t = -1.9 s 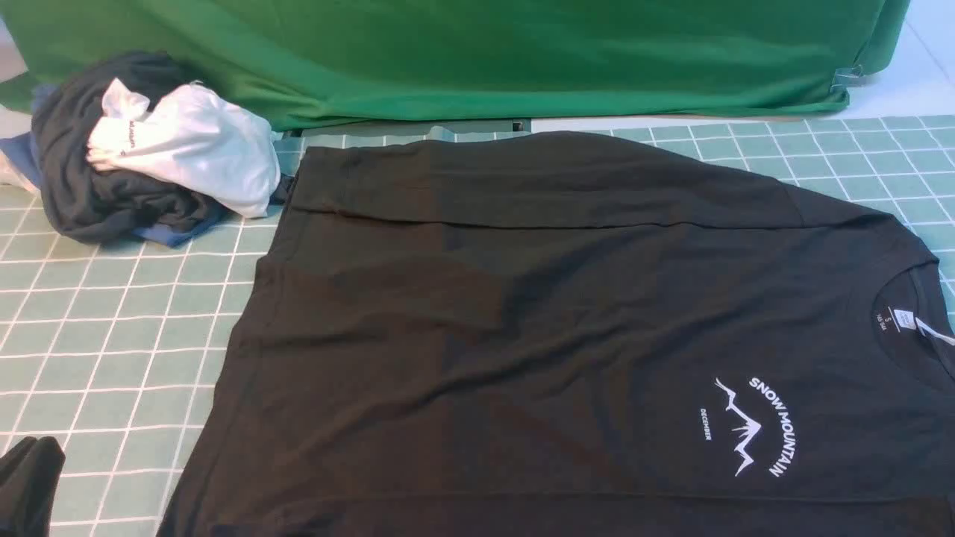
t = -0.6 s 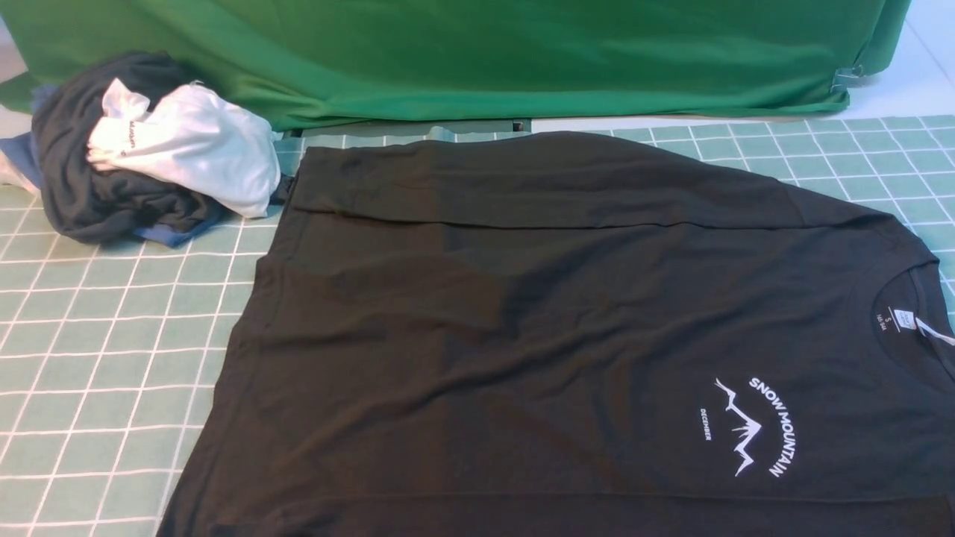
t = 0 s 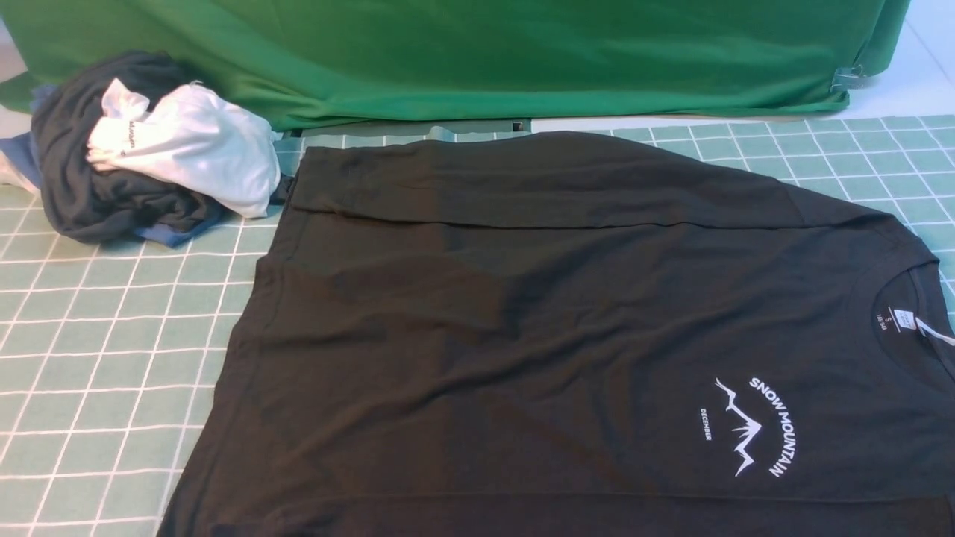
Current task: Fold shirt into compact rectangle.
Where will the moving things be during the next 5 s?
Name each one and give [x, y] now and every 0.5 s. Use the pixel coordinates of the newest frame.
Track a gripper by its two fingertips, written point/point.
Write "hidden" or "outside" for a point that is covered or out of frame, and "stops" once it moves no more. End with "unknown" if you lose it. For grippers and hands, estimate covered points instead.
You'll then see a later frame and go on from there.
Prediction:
robot's left gripper: outside [190, 447]/[191, 447] [218, 530]/[221, 531] [207, 517]/outside outside [240, 311]/[242, 312] [269, 228]/[271, 229] [288, 226]/[290, 227] [296, 211]/[304, 215] [270, 195]/[316, 203] [314, 205]/[345, 194]
robot's right gripper: outside outside outside [865, 348]/[866, 347] [850, 355]/[852, 354] [849, 343]/[850, 342] [848, 342]/[850, 341] [848, 344]/[851, 342] [848, 344]/[851, 343] [848, 350]/[852, 348] [848, 355]/[853, 352]

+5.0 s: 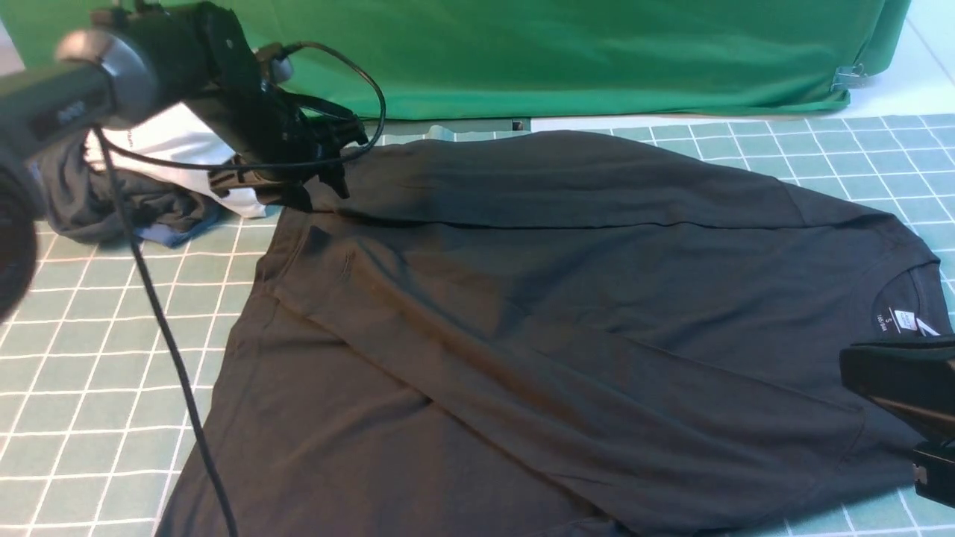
black long-sleeve shirt: [558, 352] [558, 352] [558, 352] [556, 355] [552, 360] [549, 363] [549, 364] [549, 364] [549, 364] [541, 369] [537, 373]
robot's left gripper: [314, 205]/[345, 194] [331, 213]/[359, 200] [345, 205]/[348, 204] [324, 137]/[326, 136] [283, 213]/[285, 213] [256, 367]/[258, 367] [229, 404]/[280, 399] [117, 516]/[182, 517] outside outside outside
robot's right gripper: [848, 355]/[853, 352] [848, 355]/[854, 352] [848, 356]/[855, 352] [860, 337]/[866, 333] outside [949, 256]/[950, 256] [944, 257]/[945, 257] [943, 257]/[945, 256] [896, 270]/[900, 268] [867, 424]/[870, 421] outside

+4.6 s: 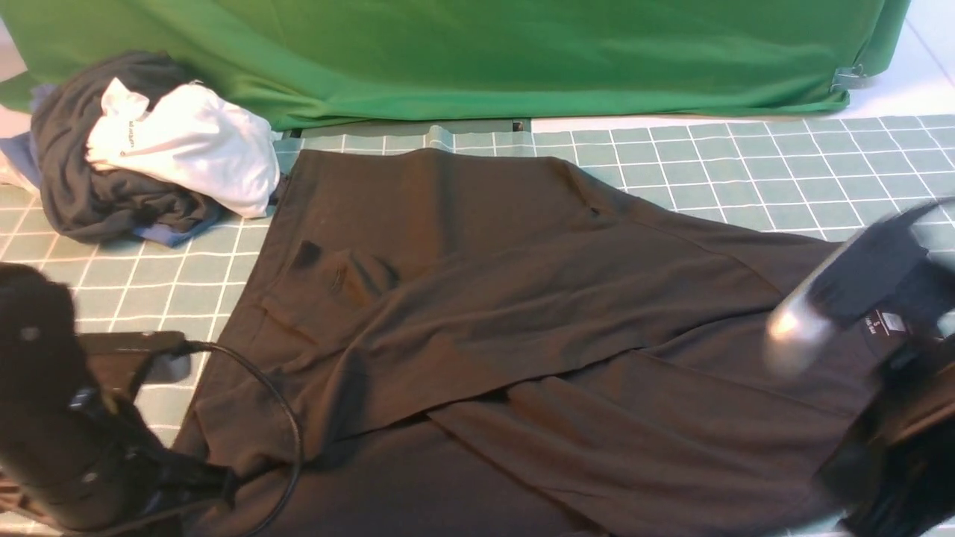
black long-sleeve shirt: [539, 370] [536, 374] [534, 377] [552, 348] [553, 317] [546, 288] [543, 275] stops
robot's left gripper: outside outside outside [142, 482]/[145, 482] [210, 238]/[212, 237] [255, 186]/[256, 185] [246, 187]/[251, 186] [235, 169]/[267, 161] [442, 246]/[443, 246] [434, 181]/[435, 181] [307, 143]/[309, 143]
robot's right gripper: [817, 475]/[819, 472] outside/[707, 536] outside outside/[732, 534] [738, 308]/[740, 305] [657, 197]/[659, 195] [625, 199]/[630, 193] [631, 161]/[653, 144] [670, 84]/[671, 83] outside [718, 21]/[719, 20]

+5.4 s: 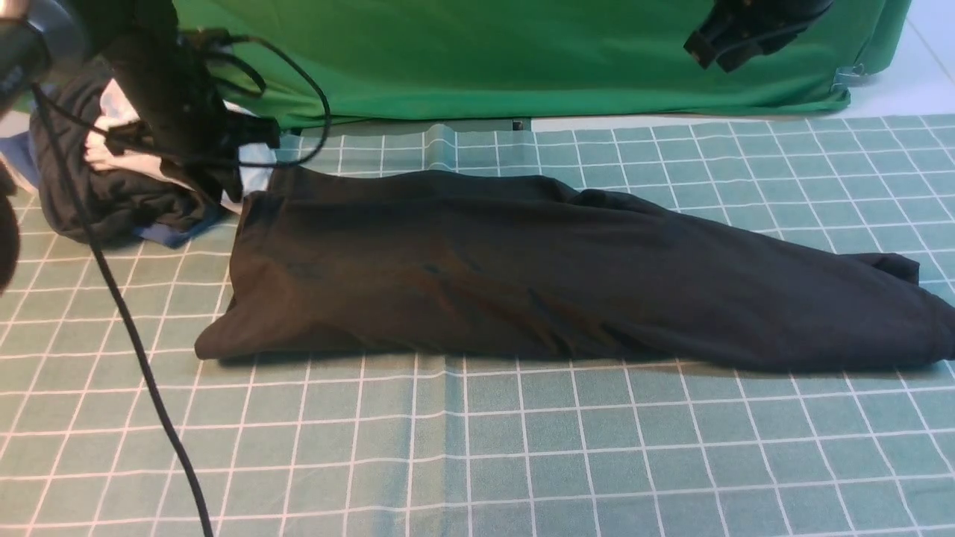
black long-sleeve shirt: [543, 273] [543, 273] [539, 270] [531, 265] [529, 262] [523, 251] [528, 241] [538, 251] stops
robot's left gripper: [224, 194]/[238, 194] [245, 216]/[281, 217] [252, 164]/[253, 164] [249, 124]/[250, 124] [252, 124]/[253, 124] [252, 114]/[253, 114] [249, 112]/[250, 112] [237, 133]/[272, 132] [235, 77]/[254, 76] [333, 238]/[333, 238] [329, 315]/[329, 315]
robot's right gripper: [716, 53]/[716, 52] [714, 50]/[715, 50] [722, 74]/[723, 73] [614, 185]/[642, 164] [587, 219]/[613, 198] [598, 207]/[599, 206] [596, 143]/[596, 143] [587, 150]/[611, 131] outside outside [879, 265]/[923, 277]

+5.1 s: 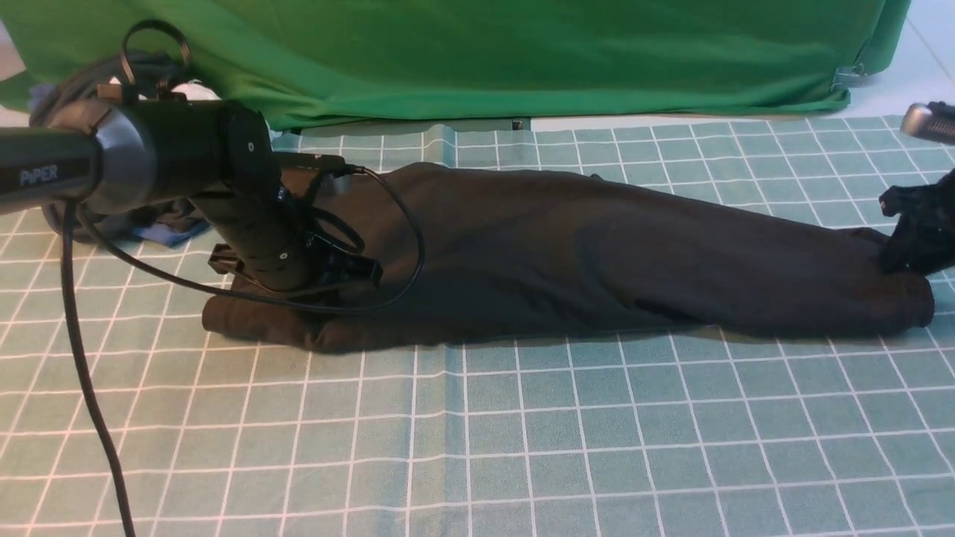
black long-sleeve shirt: [539, 257] [541, 257] [544, 258] [545, 258] [541, 258] [633, 259] [627, 252] [558, 258] [524, 263] stops
robot's left gripper: [329, 315]/[329, 315] [329, 315]/[330, 315] [330, 310]/[330, 310] [290, 164]/[291, 164] [225, 178]/[226, 178] [200, 176]/[201, 177] [195, 175]/[196, 175] [195, 175]/[197, 176] [205, 219]/[207, 219] [215, 232]/[217, 232] [290, 265]/[291, 265]
robot's right gripper: [885, 260]/[910, 266] [916, 200]/[920, 200] [912, 189]/[945, 191] [894, 208]/outside [838, 268]/[879, 272] outside [942, 123]/[947, 122] [572, 166]/[577, 166] [418, 227]/[424, 228] [341, 217]/[397, 220] [577, 79]/[578, 79]

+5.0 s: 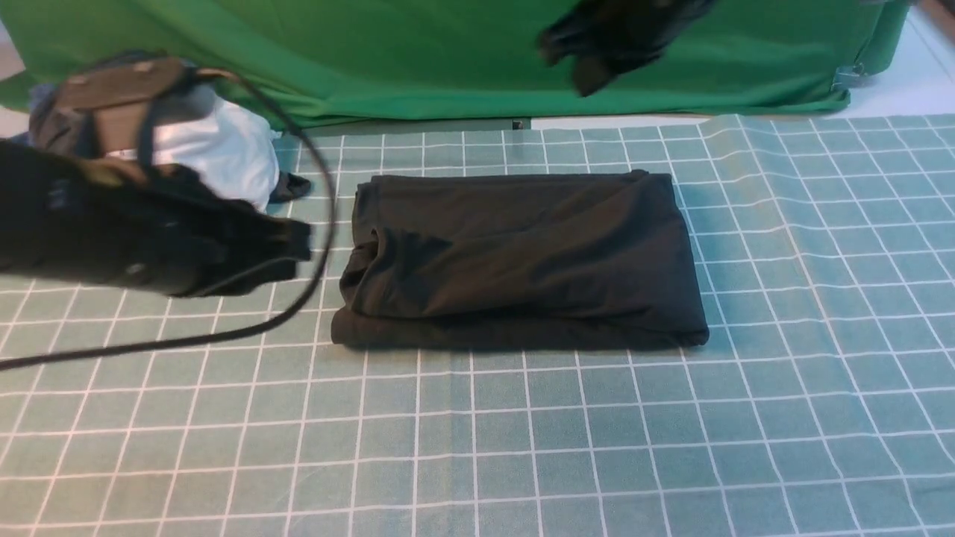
black long-sleeve shirt: [522, 263] [522, 263] [522, 263] [522, 264] [521, 266] [521, 267] [521, 267] [521, 267] [521, 267] [521, 267] [522, 291]
robot's left gripper: [290, 265]/[291, 265] [436, 245]/[437, 245] [356, 276]/[357, 276] [343, 226]/[344, 226] [417, 298]/[418, 298] [392, 324]/[393, 324] [292, 262]/[294, 262] [320, 320]/[386, 326] [349, 342]/[386, 344] [367, 344]/[373, 344] [355, 342]/[362, 342]
robot's right gripper: [577, 79]/[578, 79] [668, 211]/[668, 211] [661, 318]/[661, 318] [675, 283]/[675, 283] [618, 308]/[618, 308] [672, 327]/[672, 327] [786, 218]/[786, 218] [776, 252]/[776, 252] [737, 264]/[753, 261] [659, 330]/[705, 326] [690, 324]/[700, 322]

